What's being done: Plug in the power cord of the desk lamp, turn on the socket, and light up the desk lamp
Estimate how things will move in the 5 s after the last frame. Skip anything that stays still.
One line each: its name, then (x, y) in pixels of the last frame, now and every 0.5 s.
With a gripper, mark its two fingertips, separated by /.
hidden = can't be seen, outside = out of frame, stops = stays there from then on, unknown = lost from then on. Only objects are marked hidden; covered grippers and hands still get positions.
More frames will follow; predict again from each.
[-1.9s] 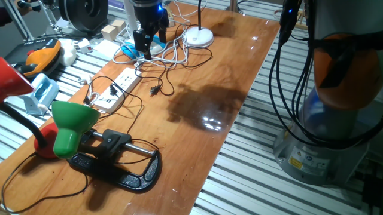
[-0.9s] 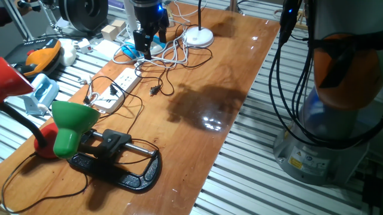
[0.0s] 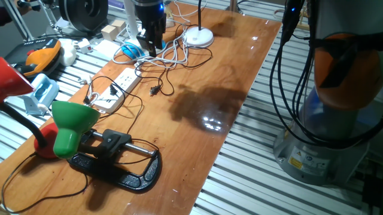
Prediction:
gripper: (153, 55)/(159, 47) (154, 55)/(155, 53) (152, 56)/(152, 56) (142, 59)/(142, 59) (133, 63)/(133, 63) (130, 66)/(130, 66) (127, 68)/(127, 68) (127, 67)/(127, 67) (127, 67)/(127, 67) (126, 67)/(126, 67) (117, 67)/(117, 67)

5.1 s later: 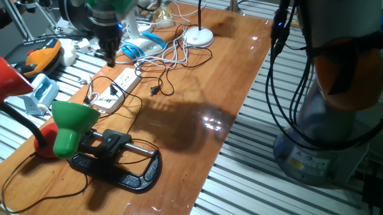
gripper: (111, 64)/(111, 64) (99, 64)/(99, 64) (91, 60)/(91, 60) (87, 59)/(87, 59) (87, 59)/(87, 59) (86, 59)/(86, 59) (83, 62)/(83, 62) (78, 67)/(78, 67) (79, 72)/(79, 72) (80, 74)/(80, 74) (80, 77)/(80, 77)

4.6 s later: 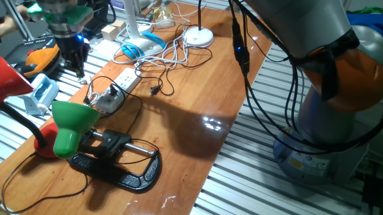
gripper: (80, 76)/(80, 76) (80, 77)/(80, 77) (80, 77)/(80, 77) (79, 79)/(79, 79) (79, 84)/(79, 84) (77, 88)/(81, 84) (75, 91)/(82, 84) (75, 91)/(80, 86) (73, 93)/(82, 84) (77, 95)/(85, 86) (78, 100)/(87, 91)

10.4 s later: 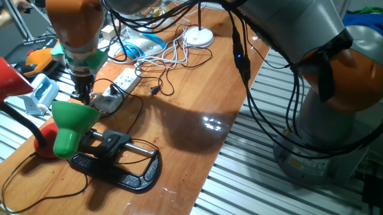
black power plug: (87, 101) (86, 100) (83, 94) (83, 85) (87, 77) (92, 73) (97, 69) (104, 66) (108, 65) (111, 66) (114, 67)
gripper: (83, 101)/(85, 99) (83, 99)/(84, 97) (81, 94)/(83, 92) (79, 84)/(81, 82) (83, 76)/(86, 74) (89, 72)/(92, 70) (94, 68)/(97, 66) (101, 65)/(103, 64) (105, 62)/(108, 61) (108, 64)/(111, 63) (111, 66)/(114, 65)

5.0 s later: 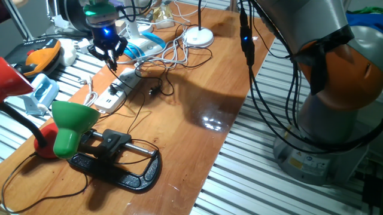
black power plug: (114, 67) (115, 69) (116, 70) (118, 72) (118, 73) (120, 76) stops
gripper: (111, 66)/(114, 65) (113, 69)/(116, 68) (114, 69)/(117, 69) (116, 71)/(119, 71) (116, 71)/(119, 72) (118, 75)/(120, 75) (118, 77)/(121, 78) stops

